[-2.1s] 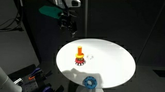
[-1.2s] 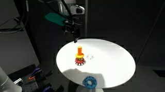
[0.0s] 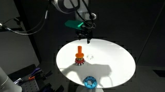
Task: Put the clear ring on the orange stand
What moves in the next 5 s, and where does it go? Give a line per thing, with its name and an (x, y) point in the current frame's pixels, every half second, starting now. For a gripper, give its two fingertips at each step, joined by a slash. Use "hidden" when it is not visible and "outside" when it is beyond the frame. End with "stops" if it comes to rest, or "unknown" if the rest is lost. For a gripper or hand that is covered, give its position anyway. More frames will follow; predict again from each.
gripper: (88, 44)/(80, 40) (92, 44)/(84, 41) (94, 45)/(87, 43) (95, 49)/(88, 46) (93, 52)/(87, 49) (92, 55)/(87, 51) (92, 55)/(87, 51) (92, 56)/(86, 52) (93, 57)/(87, 53) (94, 56)/(89, 53) (95, 57)/(90, 53)

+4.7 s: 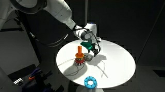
clear ring: (89, 57) (89, 57) (89, 57) (89, 57) (90, 57) (90, 57) (91, 56) (92, 52) (92, 48) (90, 44) (87, 42)
gripper: (95, 56)/(89, 53) (95, 57)/(90, 54) (94, 58)/(89, 54) (94, 57)/(89, 54) (94, 58)/(88, 55) (94, 58)/(89, 55) (95, 57)/(89, 54) (96, 54)/(90, 51) (96, 49)/(90, 46) (95, 45)/(89, 43) (91, 43)/(84, 41)

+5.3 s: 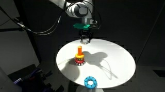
clear ring: (85, 42) (82, 43) (79, 45) (79, 46) (80, 46) (80, 46) (80, 46) (80, 46) (80, 47) (79, 48) (80, 53)
gripper: (89, 43)/(82, 41) (86, 44)/(79, 42) (84, 46)/(77, 44) (84, 47)/(77, 45) (85, 47)/(77, 45) (85, 47)/(77, 45) (84, 47)/(77, 45) (85, 46)/(78, 45) (85, 47)/(77, 46) (84, 49)/(76, 47) (84, 49)/(76, 47)

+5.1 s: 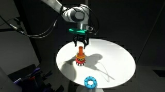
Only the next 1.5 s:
gripper: (84, 49)/(76, 47) (85, 49)/(77, 46) (85, 49)/(77, 47) (81, 51)/(74, 48)

